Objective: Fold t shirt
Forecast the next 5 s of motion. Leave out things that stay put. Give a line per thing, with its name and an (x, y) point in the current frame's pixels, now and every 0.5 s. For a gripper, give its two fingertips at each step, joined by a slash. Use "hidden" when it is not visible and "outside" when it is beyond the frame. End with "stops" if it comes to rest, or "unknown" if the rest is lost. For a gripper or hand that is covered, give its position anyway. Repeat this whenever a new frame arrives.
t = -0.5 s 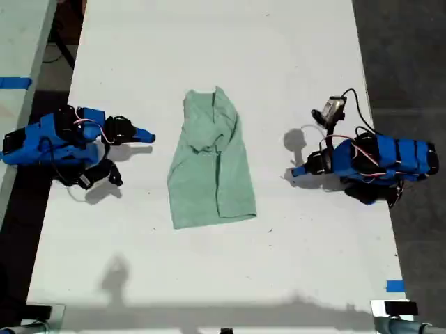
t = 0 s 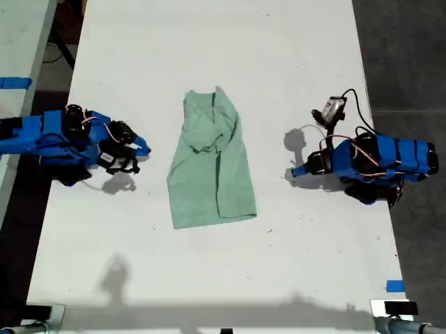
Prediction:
green t-shirt: (211, 166) (211, 166) (211, 166) (211, 166) (191, 172) (196, 166) (200, 165) (201, 166) stops
robot's left gripper: (151, 150)/(151, 150) (165, 168)/(175, 164) (182, 191)/(195, 187) (179, 193)/(190, 190) (164, 186)/(164, 186) (180, 169)/(180, 169) (215, 182)/(224, 182) (218, 176)/(232, 177) (205, 171)/(220, 172) (149, 139)/(152, 137) (145, 174)/(146, 173)

